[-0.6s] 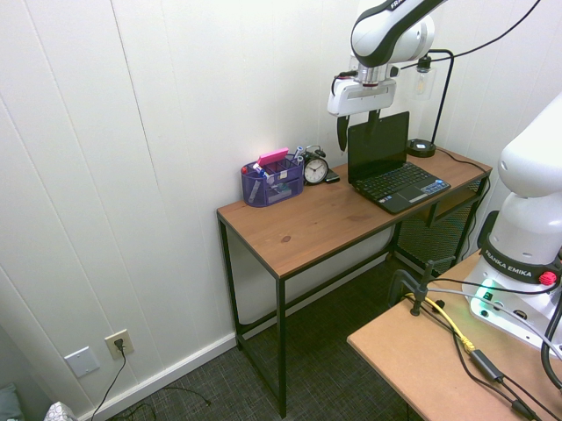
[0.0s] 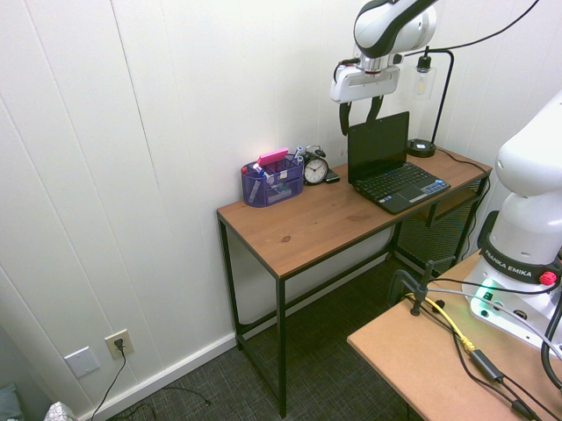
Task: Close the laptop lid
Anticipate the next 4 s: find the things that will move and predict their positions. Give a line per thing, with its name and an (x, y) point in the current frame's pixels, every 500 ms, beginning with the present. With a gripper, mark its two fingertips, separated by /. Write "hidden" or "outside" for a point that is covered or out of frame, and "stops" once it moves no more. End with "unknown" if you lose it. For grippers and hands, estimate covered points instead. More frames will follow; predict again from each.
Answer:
black laptop: (394, 166) (394, 166) (394, 166) (394, 166) (394, 166) (395, 166) (397, 169) (400, 176) (402, 183)
white robot gripper with black fingers: (345, 134)/(370, 128) (348, 124)/(372, 120) (352, 114)/(374, 111) (358, 114)/(375, 112) (366, 121)/(375, 120) (378, 127)/(381, 126) (391, 133)/(394, 133) (405, 151)/(408, 151) (415, 171)/(418, 171)

